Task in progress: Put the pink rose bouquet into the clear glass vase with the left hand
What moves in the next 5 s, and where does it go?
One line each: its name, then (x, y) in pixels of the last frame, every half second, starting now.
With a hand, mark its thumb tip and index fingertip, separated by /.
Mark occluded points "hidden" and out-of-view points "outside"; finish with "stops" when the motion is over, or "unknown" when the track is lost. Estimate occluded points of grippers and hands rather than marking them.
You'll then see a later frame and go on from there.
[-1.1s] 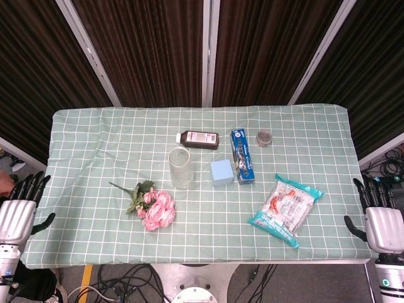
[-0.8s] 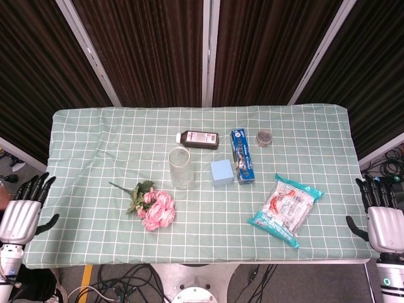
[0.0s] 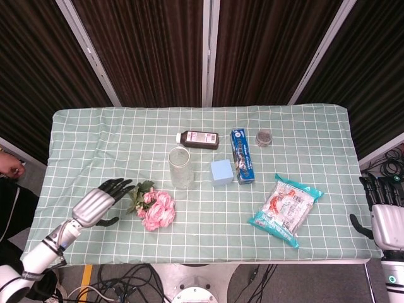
pink rose bouquet: (151, 206) (152, 206) (155, 208) (154, 211) (147, 214) (134, 196) (86, 145) (78, 115) (92, 103) (126, 115) (145, 128)
left robot hand: (118, 218)/(135, 186) (135, 217)/(156, 189) (144, 221)/(167, 196) (145, 219)/(166, 200) (142, 218)/(158, 205) (125, 200)/(143, 182) (76, 150)/(88, 130) (82, 131)/(81, 105) (95, 123)/(93, 96) (129, 135)/(129, 107) (145, 145)/(148, 114)
right robot hand: (352, 215)/(360, 177) (349, 215)/(357, 179) (346, 216)/(352, 179) (345, 216)/(351, 180) (344, 217)/(350, 181) (348, 217)/(355, 180) (345, 217)/(352, 180) stops

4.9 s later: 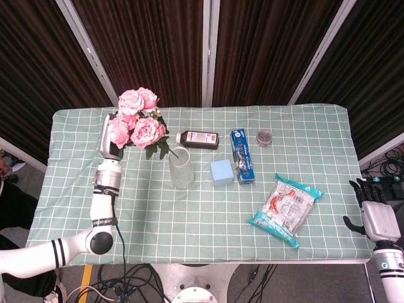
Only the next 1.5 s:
pink rose bouquet: (141, 123) (162, 145) (167, 157) (167, 157)
left robot hand: (141, 141)/(143, 112) (161, 160)/(169, 119) (160, 169)/(162, 122) (145, 182)/(147, 138)

